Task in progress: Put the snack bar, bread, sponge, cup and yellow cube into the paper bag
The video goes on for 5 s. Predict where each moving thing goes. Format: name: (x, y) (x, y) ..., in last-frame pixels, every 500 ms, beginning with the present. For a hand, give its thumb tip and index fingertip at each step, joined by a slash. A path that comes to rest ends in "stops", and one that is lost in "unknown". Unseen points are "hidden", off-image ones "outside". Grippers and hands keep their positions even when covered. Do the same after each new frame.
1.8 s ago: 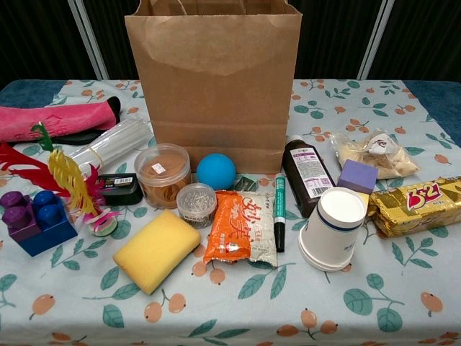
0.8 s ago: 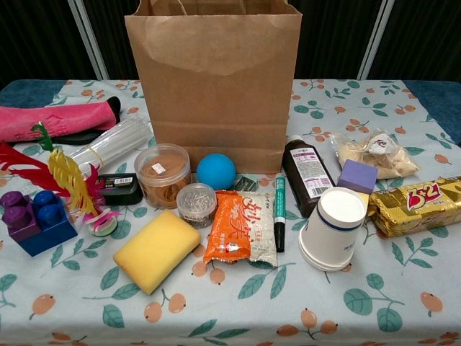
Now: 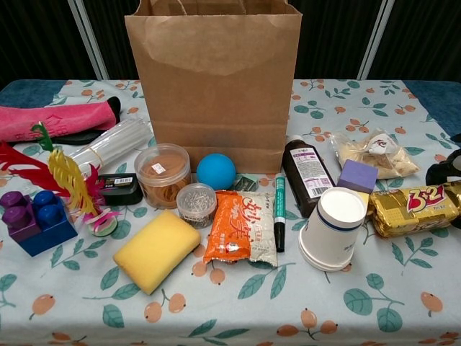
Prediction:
gold snack bar pack: (420, 208) (445, 62) hidden (209, 1) (205, 4) hidden hidden hidden hidden hidden hidden
five-fingered robot hand: (452, 223)/(428, 184) outside outside outside outside outside outside outside (416, 140)/(385, 83) (400, 158)/(369, 105) (389, 162)/(365, 119)

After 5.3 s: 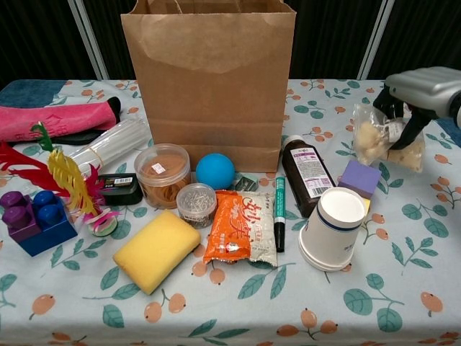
purple sponge cube: (359, 180) (359, 180) (359, 180) (359, 180) (359, 180) (359, 180) (359, 180) (359, 180) (359, 180) (363, 125) (346, 2)
five-fingered robot hand: (392, 149)/(376, 115) outside outside outside outside outside (408, 145)/(364, 90) (391, 189)/(349, 148) (372, 199)/(338, 168) (376, 141)/(350, 108) outside

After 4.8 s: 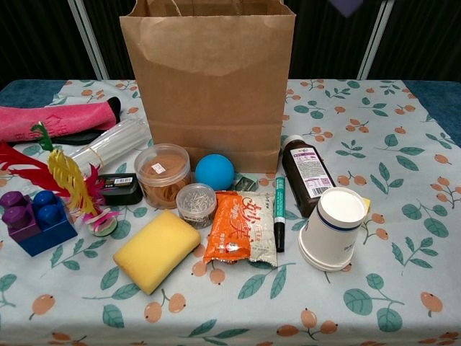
white paper cup: (332, 229) (332, 229) (332, 229) (332, 229) (332, 229) (332, 229) (332, 229) (329, 215) (310, 45) (252, 2) (221, 5)
five-fingered robot hand: outside outside outside outside (423, 175)/(375, 99) (377, 237)/(314, 161) (362, 243)/(314, 187) (352, 224)/(319, 183) outside outside outside

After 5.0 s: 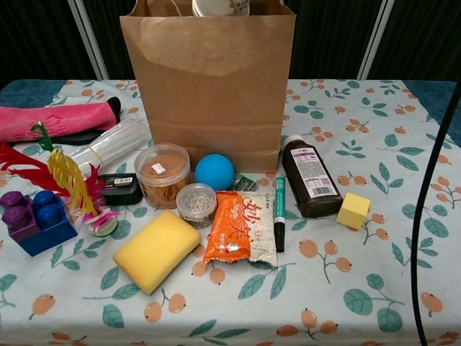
yellow cube: (353, 210) (353, 210) (353, 210) (353, 210) (353, 210) (353, 210) (353, 210) (355, 205) (382, 138) hidden hidden
five-fingered robot hand: outside outside outside (428, 182)/(400, 113) (387, 204)/(379, 143) (359, 218)/(359, 163) (343, 220)/(346, 174) (347, 207)/(346, 180) (374, 138)/(372, 115) outside outside

